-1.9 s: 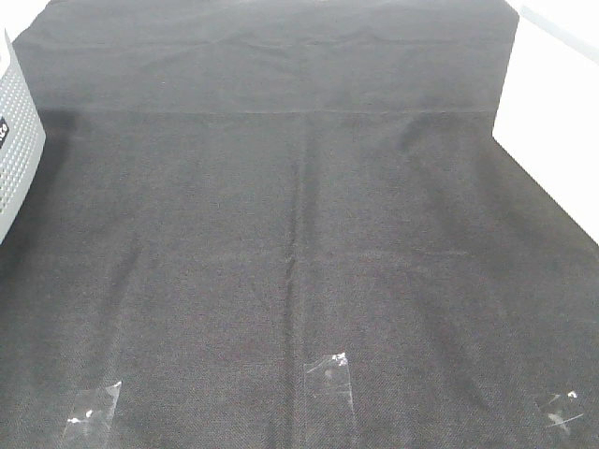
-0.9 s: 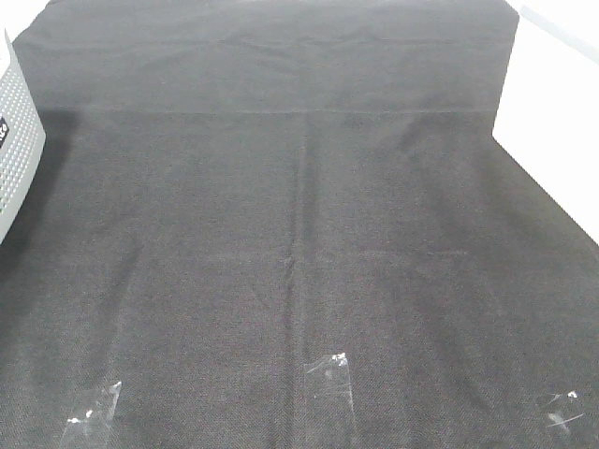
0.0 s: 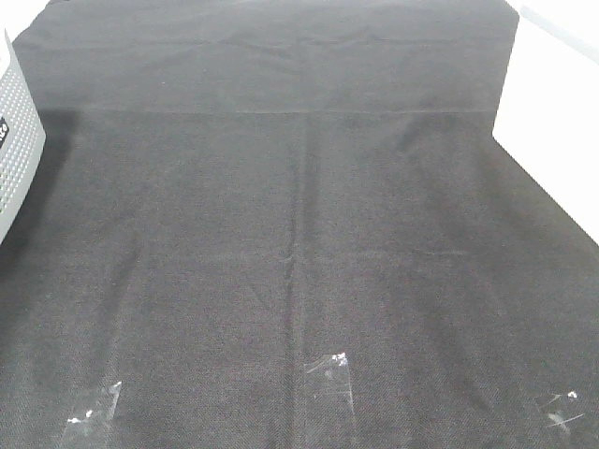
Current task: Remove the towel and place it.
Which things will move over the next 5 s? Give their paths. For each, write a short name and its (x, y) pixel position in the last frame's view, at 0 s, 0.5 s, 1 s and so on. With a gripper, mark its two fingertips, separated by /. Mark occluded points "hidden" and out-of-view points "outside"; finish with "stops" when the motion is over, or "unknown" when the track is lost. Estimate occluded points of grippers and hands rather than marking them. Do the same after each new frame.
blue towel: hidden hidden hidden hidden hidden (37, 98) (41, 95) (47, 91) (53, 87) (57, 88) (57, 82)
right gripper: outside outside outside outside outside (466, 271)/(485, 173) (384, 234)/(403, 145) (260, 178)/(281, 102) (136, 122)/(158, 60) (80, 78)/(98, 29) (51, 115)/(74, 74)

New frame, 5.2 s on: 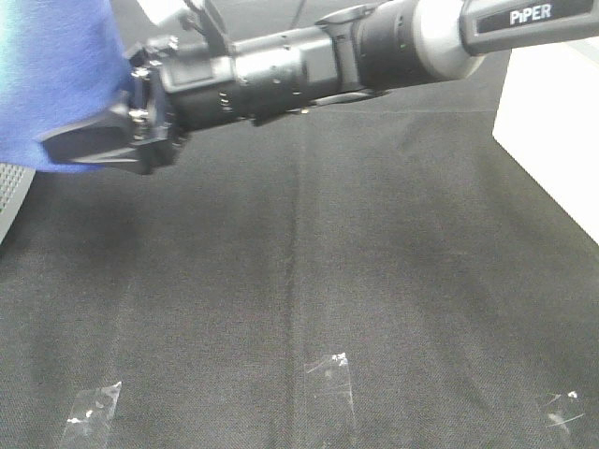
blue towel: (56, 79) (65, 84) (71, 78) (78, 71) (84, 64) (106, 47) (92, 54) (202, 95) (304, 78) (230, 70) (238, 68)
right gripper: (39, 144)/(67, 107) (101, 145)/(123, 108) (117, 128)/(132, 100) (129, 109)/(139, 91) (142, 91)/(145, 82) (240, 36)/(236, 22) outside outside outside outside outside

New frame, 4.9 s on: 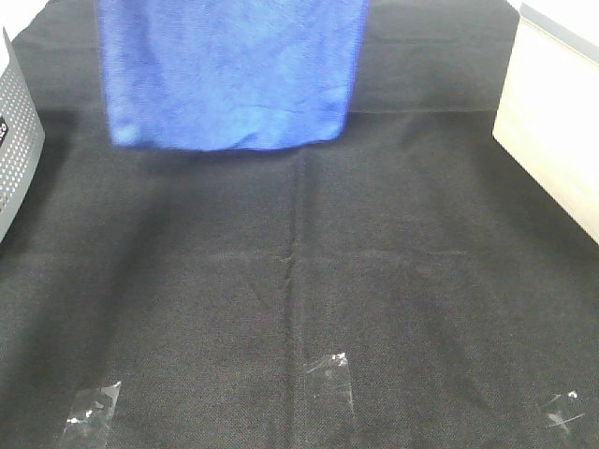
blue towel: (230, 67) (286, 70) (283, 70) (295, 73) (284, 71) (269, 74) (256, 79) (255, 90) (270, 116) (274, 180) (279, 279)
right gripper: outside outside outside outside outside outside outside outside (505, 40)/(512, 51) (540, 133)/(547, 147) (554, 302)/(561, 316)

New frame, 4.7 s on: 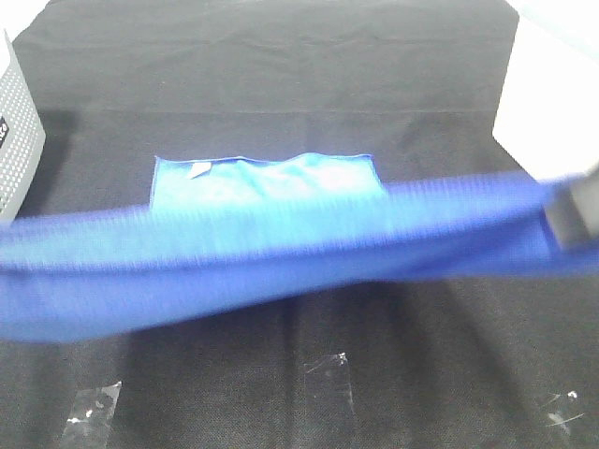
blue towel: (271, 239) (286, 309) (290, 320) (289, 319) stops
right gripper: (548, 213)/(556, 229) (558, 373)/(564, 386) (542, 440)/(548, 445) (535, 443)/(543, 447) (530, 446)/(539, 447) outside outside outside outside outside outside

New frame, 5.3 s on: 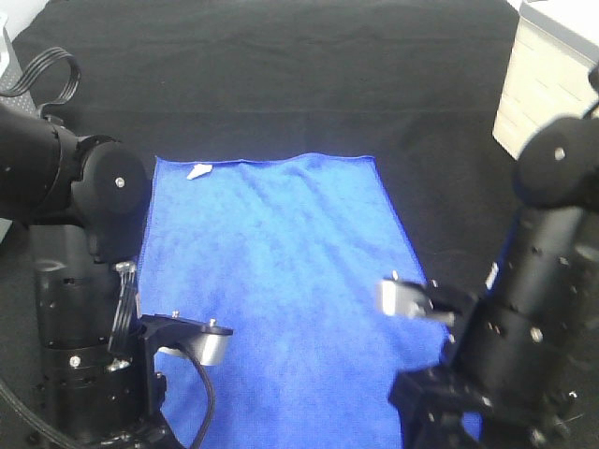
left gripper: outside outside (109, 251)/(176, 268) (86, 160)/(145, 171) (70, 135)/(129, 139) (66, 135)/(125, 134) (84, 173)/(143, 171) (103, 168)/(160, 166) (119, 182)/(172, 177) (123, 185)/(174, 180) (124, 185)/(175, 180)
right gripper: outside (400, 352)/(461, 345) (411, 205)/(471, 210) (423, 121)/(479, 126) (415, 110)/(468, 116) (398, 124)/(449, 129) (386, 136)/(435, 140) (371, 137)/(424, 142) (363, 162)/(412, 167) (366, 168)/(413, 173) (367, 168)/(413, 173)

